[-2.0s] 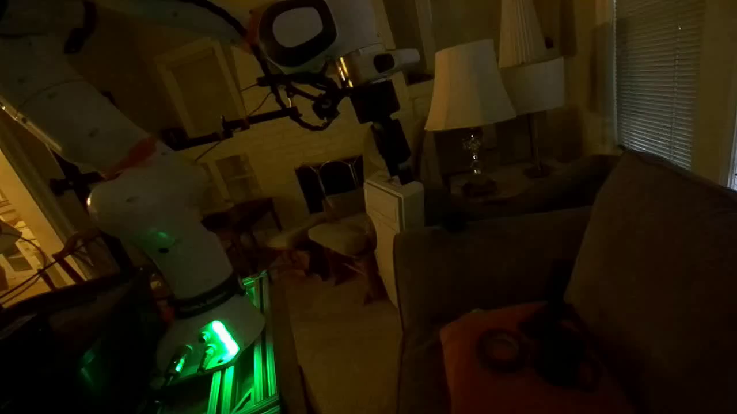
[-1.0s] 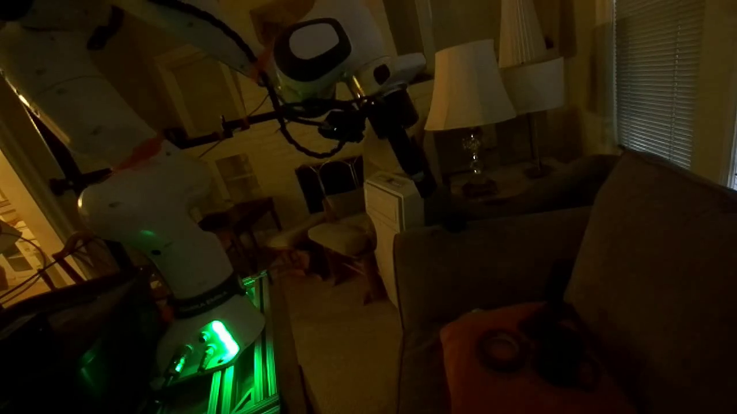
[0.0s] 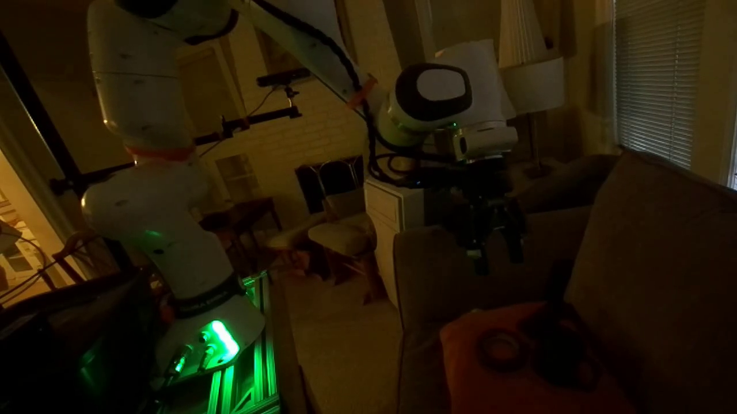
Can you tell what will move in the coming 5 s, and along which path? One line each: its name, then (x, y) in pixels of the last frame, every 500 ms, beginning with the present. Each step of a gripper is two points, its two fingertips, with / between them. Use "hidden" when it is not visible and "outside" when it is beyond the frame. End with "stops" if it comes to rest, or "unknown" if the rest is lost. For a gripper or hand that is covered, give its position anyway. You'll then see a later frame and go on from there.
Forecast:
gripper: (486, 275)/(518, 264) (482, 278)/(517, 267) (449, 310)/(493, 296) (477, 339)/(515, 315) (527, 360)/(555, 330) (526, 360)/(552, 333) (521, 375)/(551, 346) (521, 403)/(549, 368) (545, 406)/(565, 366) stops

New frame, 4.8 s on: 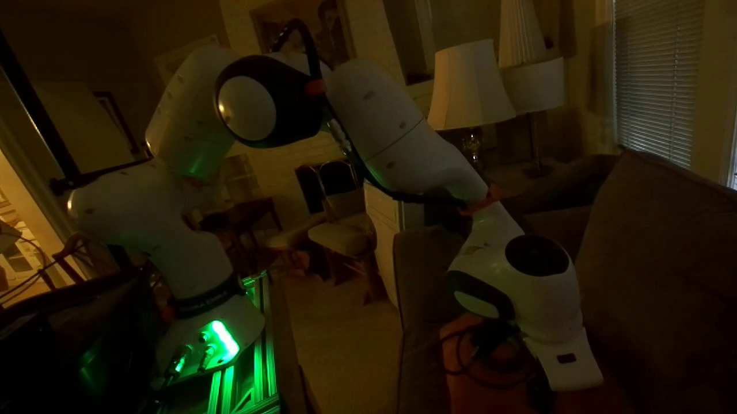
black headphones: hidden hidden (564, 354) (564, 354) (564, 354) (564, 354) (564, 354) (563, 353) (562, 352) (560, 350) (563, 324)
gripper: (550, 409)/(570, 369) (554, 413)/(573, 372) (569, 398)/(580, 356) (576, 382)/(582, 342) (579, 376)/(585, 336) (577, 393)/(589, 352) (580, 389)/(596, 351) (586, 378)/(598, 349) (590, 362)/(593, 354) (588, 353)/(589, 350) (579, 311)/(581, 307)

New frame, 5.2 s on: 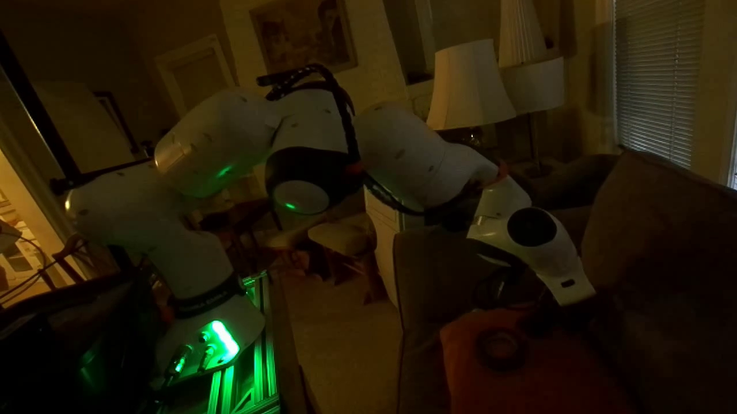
black headphones: (564, 309) (554, 272) (540, 245) (525, 222) (510, 199) (508, 192) (503, 193) (493, 192) (482, 187) (475, 188) (472, 191)
gripper: (572, 290)/(573, 286) (556, 257)/(557, 253) (550, 224)/(551, 220) (531, 197)/(532, 194) (516, 185)/(516, 182) (512, 179)/(512, 177) (511, 184)/(511, 181) (497, 179)/(497, 177) (483, 175)/(483, 173) (476, 174)/(476, 171) (471, 180)/(470, 177)

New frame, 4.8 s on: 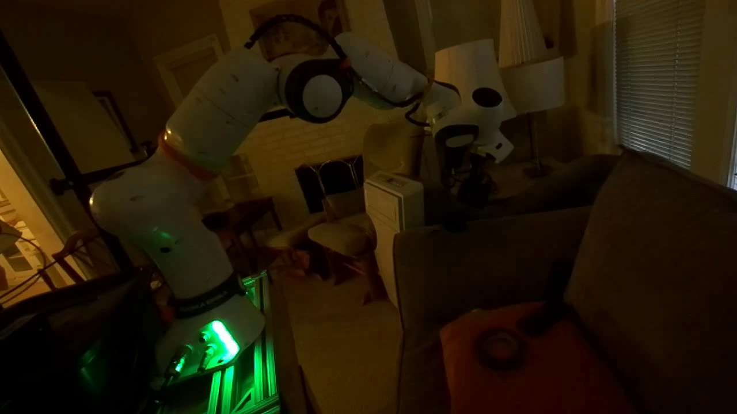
black headphones: (474, 190) (468, 192) (462, 195) (461, 195) (462, 195) (463, 195) (464, 197) (465, 199) (466, 196) (464, 189) (464, 186)
gripper: (476, 178)/(475, 176) (464, 180)/(464, 178) (462, 181)/(461, 179) (459, 181)/(457, 180) (458, 182)/(457, 180) (458, 183)/(456, 182) (458, 184)/(457, 183) (459, 188)/(458, 187) (460, 186)/(458, 185) (459, 180)/(457, 180) (462, 178)/(460, 178)

